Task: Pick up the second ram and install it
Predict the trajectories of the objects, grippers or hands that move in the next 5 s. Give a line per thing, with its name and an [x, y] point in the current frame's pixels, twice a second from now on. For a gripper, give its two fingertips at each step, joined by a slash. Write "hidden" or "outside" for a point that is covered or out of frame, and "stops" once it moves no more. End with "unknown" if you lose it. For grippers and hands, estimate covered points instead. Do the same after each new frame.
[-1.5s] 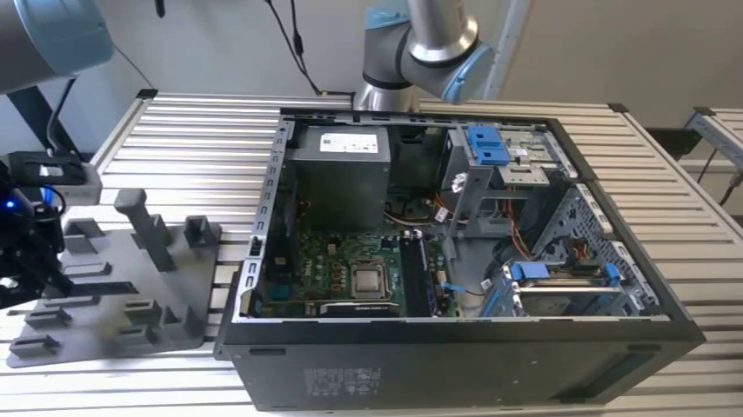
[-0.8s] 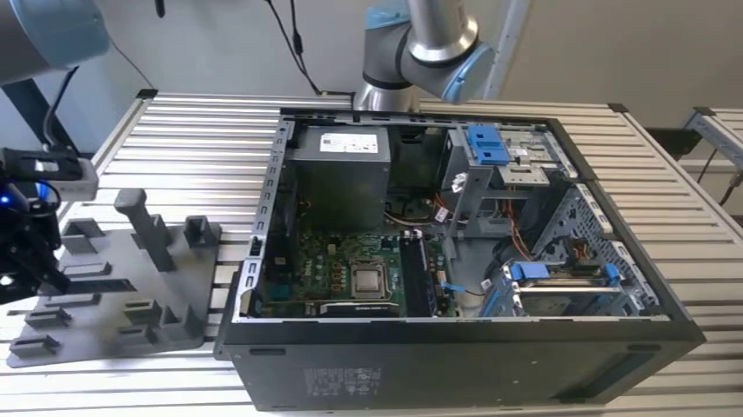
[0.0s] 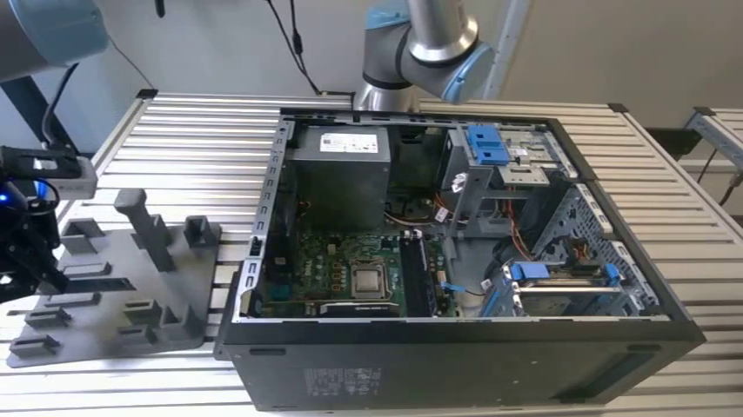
RAM stick: [73, 286] [72, 285] [71, 284] [69, 282] [67, 280] [65, 278] [64, 277] stops
gripper: [56, 287]/[54, 290] [55, 287]/[54, 290] [54, 285]/[52, 289] [51, 282]/[49, 286] [48, 280]/[46, 284] [47, 278]/[45, 282] [45, 277]/[43, 281] stops

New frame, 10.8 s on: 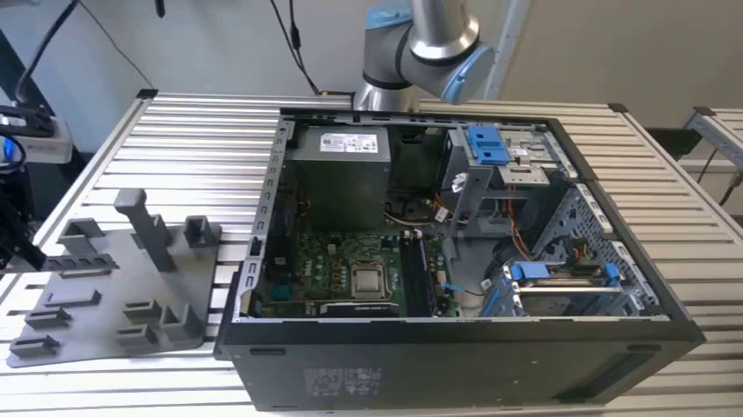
RAM stick: [52, 263] [50, 262] [49, 260] [47, 259] [46, 257] [45, 256] [44, 254] [42, 253] [41, 251] [39, 249] [37, 246]
gripper: [32, 263]/[30, 267] [30, 261]/[28, 265] [29, 260]/[26, 264] [27, 259]/[25, 263] [26, 257]/[24, 261] [25, 256]/[22, 260] [23, 255]/[21, 258] [22, 253]/[20, 257] [21, 252]/[18, 256] [18, 249]/[16, 253] [15, 247]/[13, 251]

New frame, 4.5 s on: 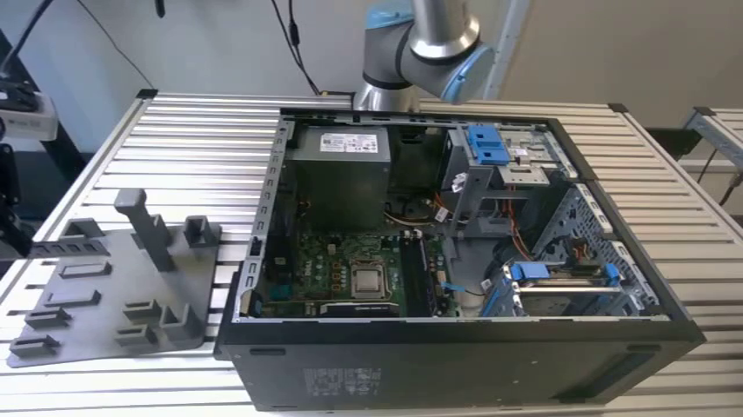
RAM stick: [39, 249] [37, 246] [33, 242] [28, 237] [23, 231] [17, 225] [12, 219] [7, 213] [1, 204] [0, 195] [0, 186]
gripper: [18, 249]/[16, 253] [15, 247]/[13, 251] [12, 243]/[9, 247] [6, 237]/[3, 241] [1, 233]/outside outside outside outside outside outside outside

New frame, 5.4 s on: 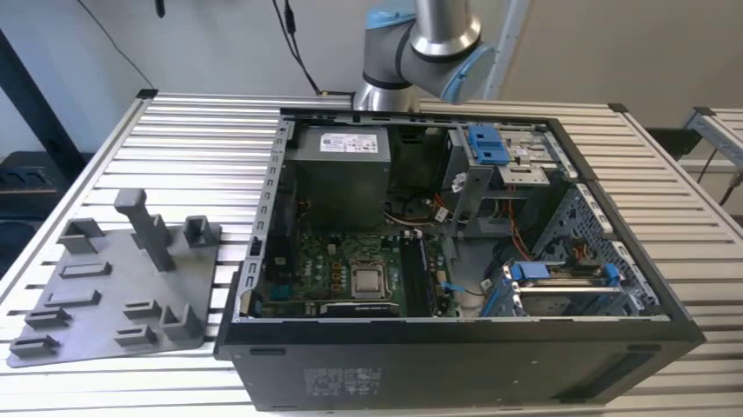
RAM stick: [0, 178] [0, 177] [0, 176] [3, 176] [17, 177] [35, 177] [55, 178] [76, 178] [97, 178] [118, 178] [140, 178]
gripper: outside outside outside outside outside [12, 176]/[10, 180] [41, 176]/[39, 180] [64, 176]/[61, 180] [81, 176]/[79, 180] [102, 176]/[100, 180] [125, 177]/[123, 180]

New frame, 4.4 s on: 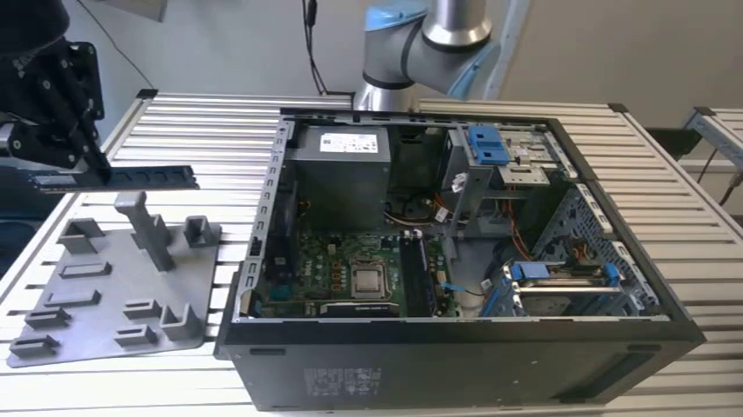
RAM stick: [114, 178] [136, 178] [158, 178] [177, 178] [196, 178] [218, 179] [241, 179] [265, 179] [288, 180] [310, 180] [333, 180]
gripper: [98, 176]/[96, 180] [120, 177]/[119, 180] [142, 177]/[141, 181] [164, 177]/[163, 181] [186, 177]/[185, 181] [206, 177]/[205, 181] [227, 177]/[226, 181] [250, 177]/[249, 181] [272, 177]/[272, 181] [295, 177]/[295, 181] [318, 177]/[318, 181]

